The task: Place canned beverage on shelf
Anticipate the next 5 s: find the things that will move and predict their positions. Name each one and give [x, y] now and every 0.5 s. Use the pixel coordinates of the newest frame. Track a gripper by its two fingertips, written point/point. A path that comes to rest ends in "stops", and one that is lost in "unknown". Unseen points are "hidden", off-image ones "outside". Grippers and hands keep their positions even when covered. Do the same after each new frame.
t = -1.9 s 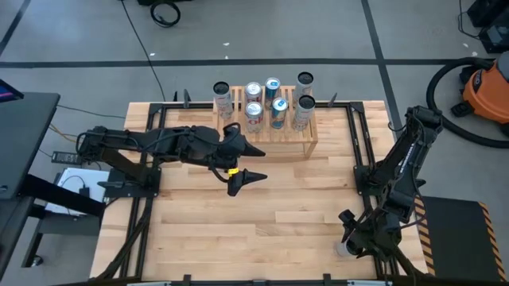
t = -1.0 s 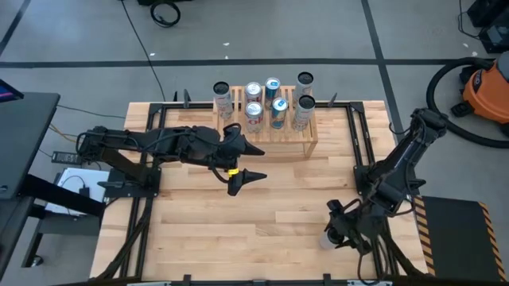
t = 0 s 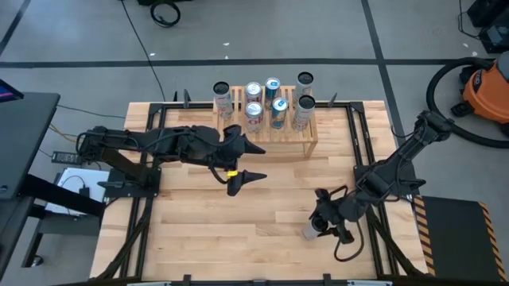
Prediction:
silver can with black top: [315, 227] [305, 214] [298, 204] [296, 198] [296, 198] [296, 198] [295, 200] [290, 200] [275, 180] [251, 151] [215, 129]
robot's left gripper: [265, 152]/[267, 175] [268, 166]/[268, 189] [283, 183]/[282, 205] [291, 188]/[291, 209] [299, 189]/[298, 211] [298, 193]/[296, 209] [299, 194]/[297, 210] [297, 195]/[294, 211] [279, 176]/[277, 193] [251, 141]/[250, 159] [222, 124]/[222, 142]
robot's right gripper: [317, 235]/[310, 220] [307, 227]/[300, 211] [299, 208]/[294, 190] [300, 207]/[293, 189] [299, 207]/[293, 189] [299, 207]/[293, 189] [299, 209]/[292, 189] [299, 210]/[291, 184] [317, 208]/[308, 179] [319, 209]/[310, 180] [312, 202]/[306, 172]

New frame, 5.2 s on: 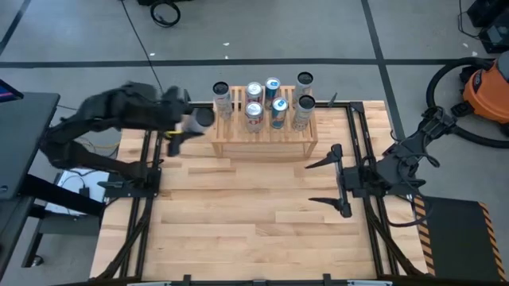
silver can with black top: [199, 121] [195, 128] [211, 133] [214, 125] [222, 123] stops
robot's left gripper: [204, 116]/[205, 134] [202, 120]/[203, 138] [218, 127]/[221, 143] [221, 119]/[223, 132] [228, 117]/[229, 129] [227, 113]/[229, 125] [227, 110]/[230, 125] [226, 111]/[227, 126] [221, 110]/[223, 125] [224, 110]/[226, 125] [215, 104]/[218, 119]
robot's right gripper: [309, 199]/[305, 169] [298, 192]/[297, 162] [295, 194]/[294, 164] [295, 195]/[294, 165] [295, 195]/[294, 165] [295, 195]/[294, 165] [295, 195]/[294, 165] [295, 194]/[294, 165] [300, 191]/[298, 161] stops

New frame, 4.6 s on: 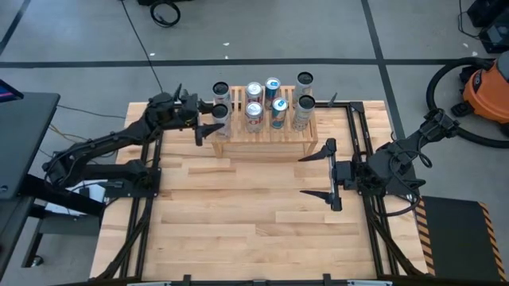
robot's left gripper: [222, 109]/[225, 124] [215, 105]/[218, 120] [214, 108]/[218, 122] [207, 106]/[210, 120] [197, 95]/[201, 108] [208, 93]/[216, 104] [207, 93]/[218, 105] [216, 100]/[226, 112] stops

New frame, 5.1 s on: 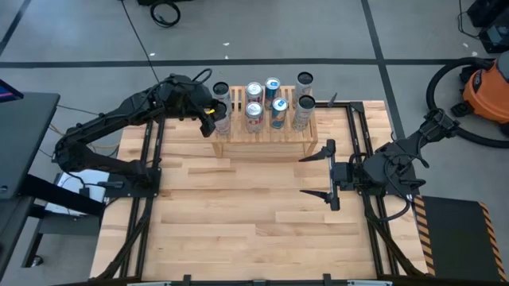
robot's left gripper: [220, 104]/[226, 117] [221, 106]/[224, 119] [223, 105]/[225, 119] [224, 104]/[225, 118] [224, 103]/[225, 118] [223, 102]/[225, 119] [225, 98]/[227, 115] [204, 92]/[207, 111] [162, 107]/[164, 128] [163, 123]/[166, 142] [184, 129]/[188, 145]
robot's right gripper: [300, 190]/[299, 161] [300, 190]/[299, 161] [300, 190]/[299, 161] [300, 190]/[299, 161] [300, 190]/[299, 161] [300, 190]/[299, 161] [300, 190]/[299, 161] [303, 184]/[304, 155] [366, 181]/[349, 153] [367, 193]/[348, 169] [351, 206]/[334, 183]

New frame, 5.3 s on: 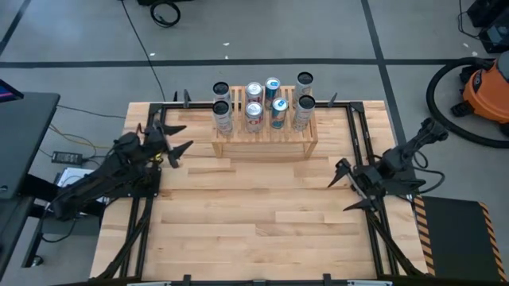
robot's left gripper: [187, 127]/[194, 141] [188, 126]/[196, 139] [189, 128]/[197, 141] [190, 129]/[197, 141] [190, 129]/[197, 141] [188, 127]/[196, 140] [190, 131]/[197, 144] [197, 144]/[200, 160] [199, 153]/[200, 170] stops
robot's right gripper: [343, 210]/[327, 187] [338, 213]/[323, 192] [336, 215]/[321, 194] [334, 216]/[320, 196] [336, 216]/[321, 196] [345, 209]/[329, 188] [344, 204]/[329, 183] [330, 185]/[322, 163] [324, 168]/[321, 147] stops

